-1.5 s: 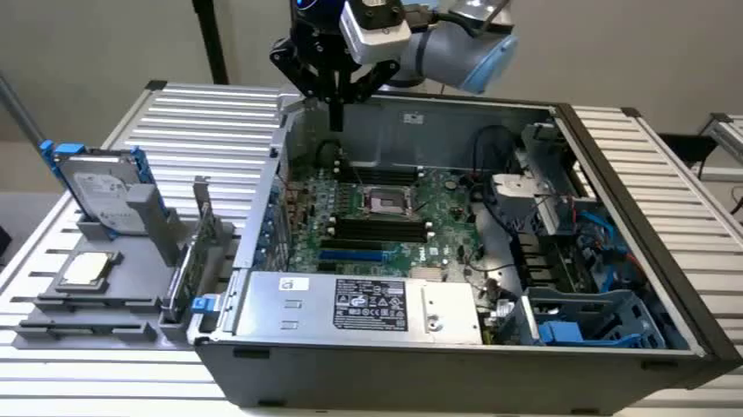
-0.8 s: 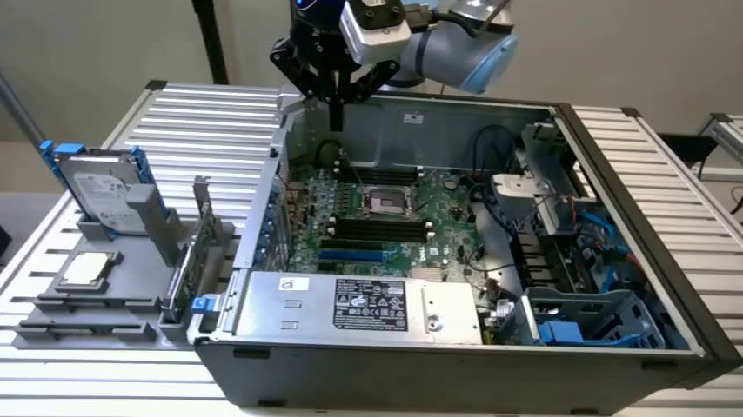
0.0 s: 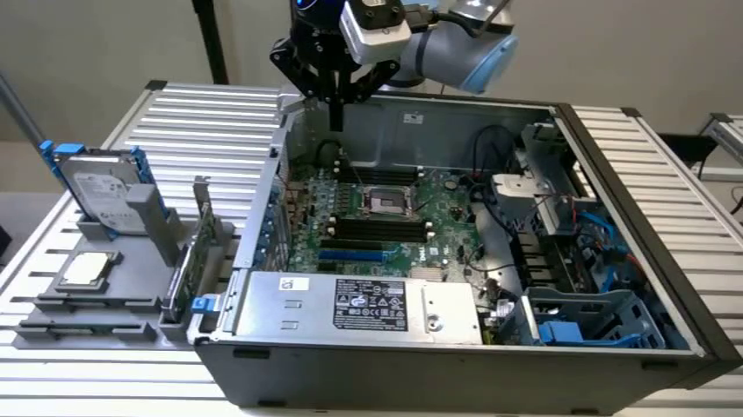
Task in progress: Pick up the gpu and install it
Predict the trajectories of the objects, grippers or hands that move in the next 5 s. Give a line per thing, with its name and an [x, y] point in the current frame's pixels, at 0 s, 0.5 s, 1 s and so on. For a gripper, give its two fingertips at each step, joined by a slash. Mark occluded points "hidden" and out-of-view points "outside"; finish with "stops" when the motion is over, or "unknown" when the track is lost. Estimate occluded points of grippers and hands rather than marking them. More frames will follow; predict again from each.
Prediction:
gripper: [338, 127]/[338, 127] [338, 127]/[337, 127] [326, 132]/[325, 132] [308, 138]/[308, 138] [288, 144]/[288, 144] [266, 149]/[266, 149] [243, 152]/[243, 152] [221, 155]/[220, 155] [197, 158]/[196, 158] [173, 164]/[172, 164] [154, 168]/[154, 168]

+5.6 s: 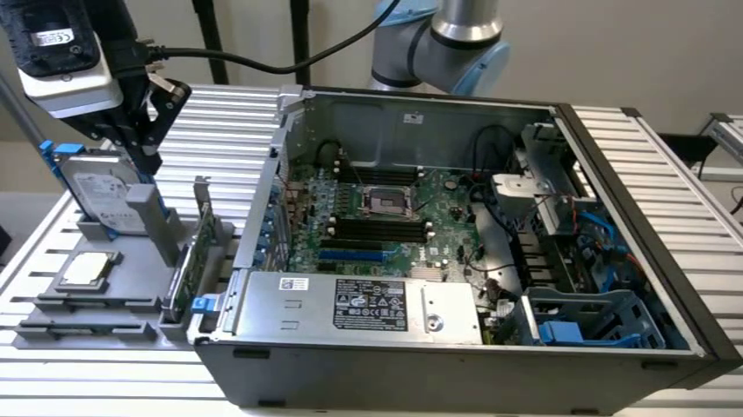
gripper: [154, 168]/[154, 168] [154, 168]/[154, 168] [155, 169]/[153, 168] [164, 169]/[144, 168] [173, 169]/[133, 166] [175, 173]/[132, 170] [175, 179]/[133, 177] [175, 186]/[134, 183] [176, 192]/[135, 189] [178, 198]/[137, 195] [180, 204]/[140, 201]

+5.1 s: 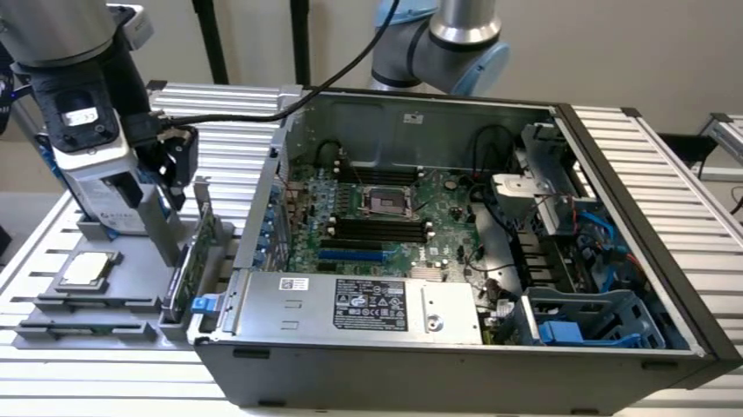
gripper: [180, 205]/[141, 202] [183, 211]/[144, 208] [185, 216]/[147, 214] [187, 222]/[150, 219] [189, 227]/[152, 224] [192, 232]/[155, 229] [195, 237]/[159, 234] [199, 242]/[163, 239] [202, 246]/[167, 244] [204, 251]/[169, 248] [206, 256]/[172, 253]

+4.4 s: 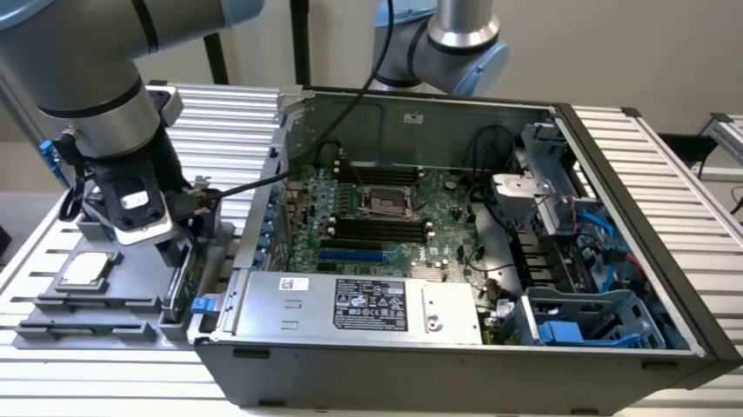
gripper: [204, 250]/[169, 247] [205, 255]/[171, 252] [206, 258]/[172, 256] [207, 260]/[173, 257] [208, 261]/[174, 258] [209, 262]/[175, 259] [205, 262]/[179, 260] stops

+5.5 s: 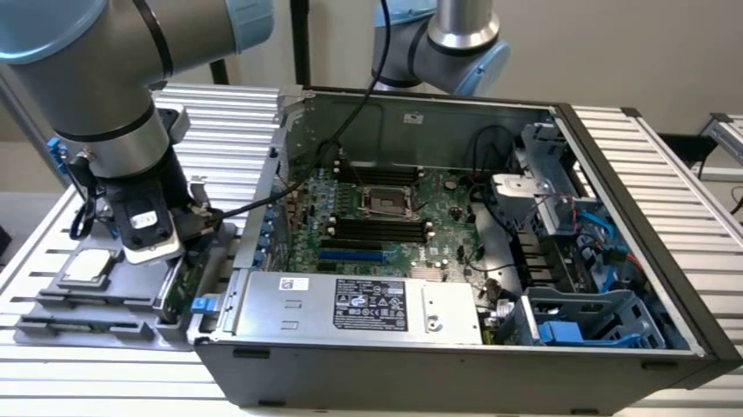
green graphics card: [187, 259] [187, 259] [187, 260] [187, 260] [187, 261] [187, 262] [186, 260] [183, 256] [178, 248] [173, 239] [167, 231]
gripper: [194, 262]/[181, 261] [194, 262]/[181, 261] [194, 262]/[181, 261] [194, 262]/[180, 261] [194, 262]/[180, 261] [194, 261]/[180, 261] [193, 260]/[179, 260] [191, 257]/[177, 256] [187, 249]/[173, 249] [181, 238]/[166, 238] [175, 225]/[160, 225]

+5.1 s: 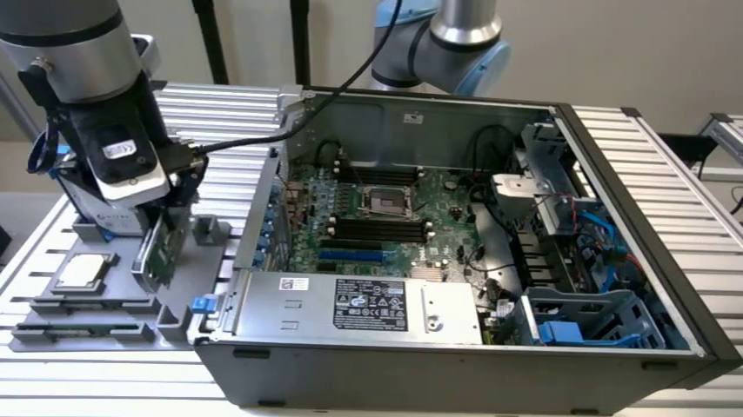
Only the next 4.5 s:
green graphics card: [166, 229] [162, 219] [161, 208] [167, 197] [181, 183] [198, 169] [216, 156] [239, 153] [264, 153] [290, 156]
gripper: [174, 223]/[159, 223] [169, 209]/[153, 209] [167, 195]/[150, 194] [176, 179]/[158, 178] [192, 162]/[173, 162] [209, 144]/[190, 143] [229, 127]/[209, 126] [253, 125]/[233, 124] [278, 126]/[259, 125] [304, 130]/[285, 129]

